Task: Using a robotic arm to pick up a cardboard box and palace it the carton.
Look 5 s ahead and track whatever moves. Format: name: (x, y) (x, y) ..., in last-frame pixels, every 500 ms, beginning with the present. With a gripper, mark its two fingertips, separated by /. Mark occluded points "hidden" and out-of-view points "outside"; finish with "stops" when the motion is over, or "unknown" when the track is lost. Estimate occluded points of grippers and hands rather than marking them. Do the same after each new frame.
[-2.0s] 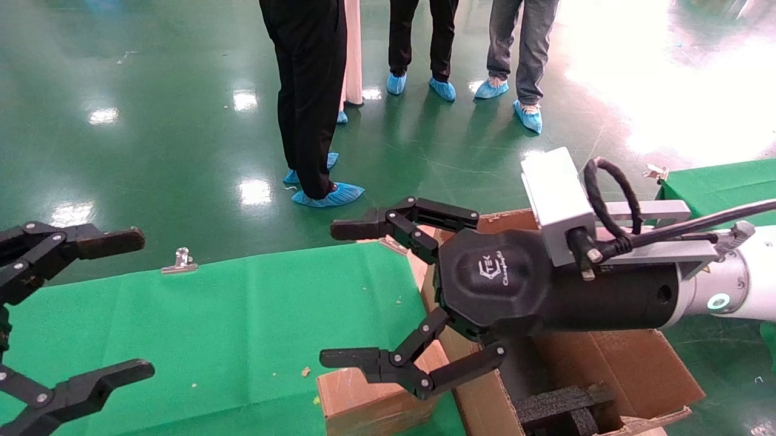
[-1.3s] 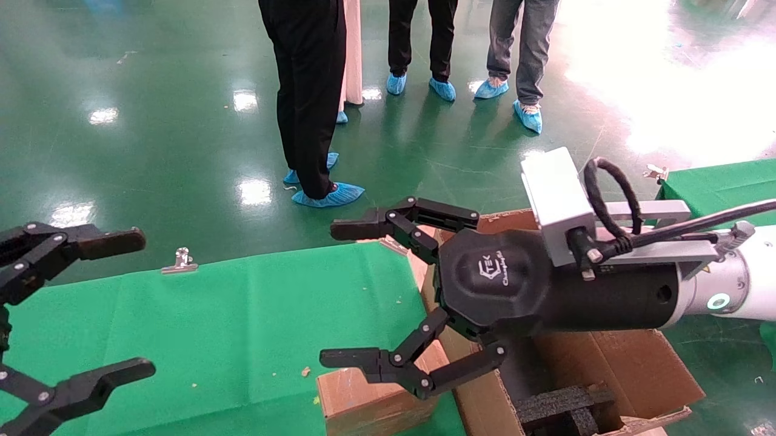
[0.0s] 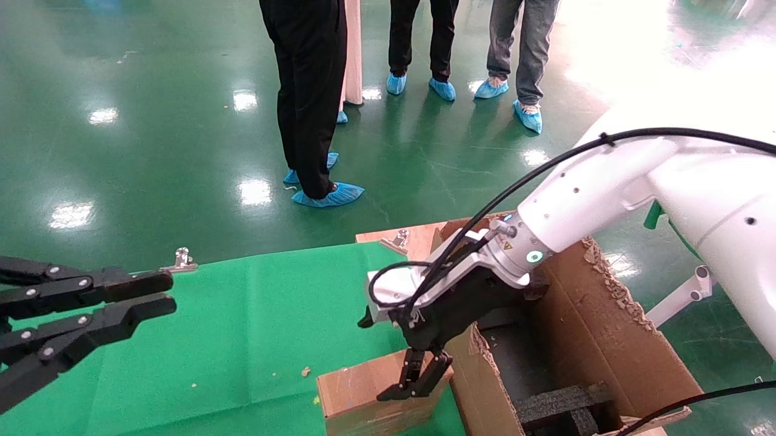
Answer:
small brown cardboard box: (382, 392) (382, 392) (382, 392) (382, 392) (382, 388) (393, 372) (447, 320) (501, 267) (548, 229) (566, 245) (583, 261)
robot's left gripper: (80, 323)/(77, 296) (80, 313)/(79, 304) (80, 320)/(78, 298) (71, 349)/(65, 277) (55, 377)/(48, 263) (50, 383)/(43, 260) stops
robot's right gripper: (379, 392)/(363, 334) (402, 398)/(378, 346) (406, 397)/(380, 345) (401, 396)/(379, 350) (392, 388)/(380, 363) (389, 342)/(384, 329) (401, 246)/(397, 232) (451, 215)/(448, 202) (548, 222)/(546, 209) (594, 254)/(593, 243) (594, 251)/(594, 241)

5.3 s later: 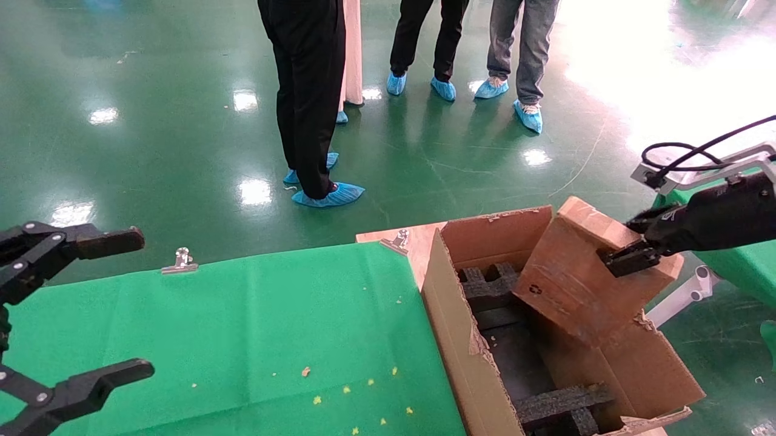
small brown cardboard box: (594, 271) (602, 290) (606, 302) (599, 295) (594, 296) (590, 307) (582, 311) (579, 321) (578, 329) (578, 337) (578, 342)
robot's right gripper: (598, 248)/(602, 242) (608, 266)/(614, 263) (611, 270)/(618, 267) (606, 263)/(613, 261) (603, 268)/(610, 267) (594, 279)/(601, 277) (584, 284)/(591, 282) (579, 298)/(586, 296) (579, 317)/(586, 315) (582, 333)/(588, 331) (580, 336)/(586, 334)

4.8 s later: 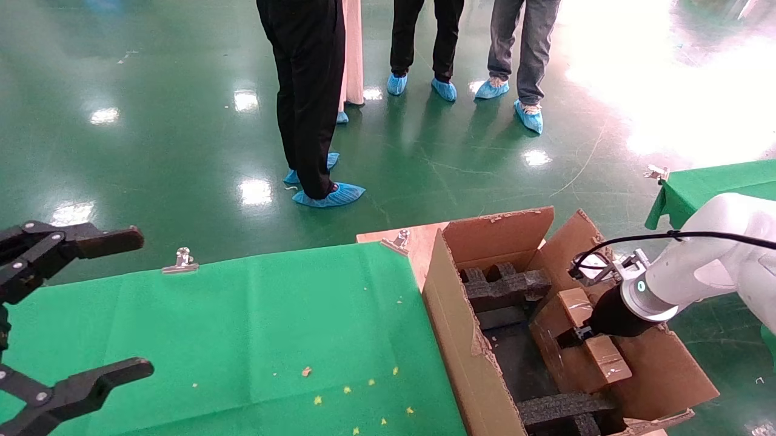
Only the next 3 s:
small brown cardboard box: (578, 342) (576, 342) (569, 342) (553, 346) stops
robot's right gripper: (580, 335)/(587, 333) (579, 336)/(586, 334) (573, 332)/(591, 325) (553, 291)/(584, 280) (494, 233)/(526, 219) (457, 228)/(486, 211) (410, 250)/(437, 227)

